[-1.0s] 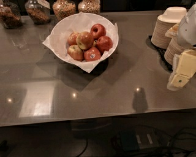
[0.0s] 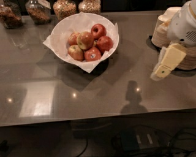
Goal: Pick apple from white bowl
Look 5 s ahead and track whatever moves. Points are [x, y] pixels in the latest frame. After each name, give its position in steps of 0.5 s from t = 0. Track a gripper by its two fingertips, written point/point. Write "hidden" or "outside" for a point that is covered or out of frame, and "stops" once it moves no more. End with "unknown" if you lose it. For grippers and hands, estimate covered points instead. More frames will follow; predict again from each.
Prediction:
robot gripper: [154, 78]/[157, 30] [133, 66]/[144, 23] [111, 52]/[126, 15] [91, 44]/[106, 12] [85, 41]/[100, 12] [82, 46]/[99, 17] [80, 47]/[96, 22] [78, 47]/[93, 27] [76, 49]/[89, 30] [76, 48]/[87, 32] [78, 46]/[85, 34]

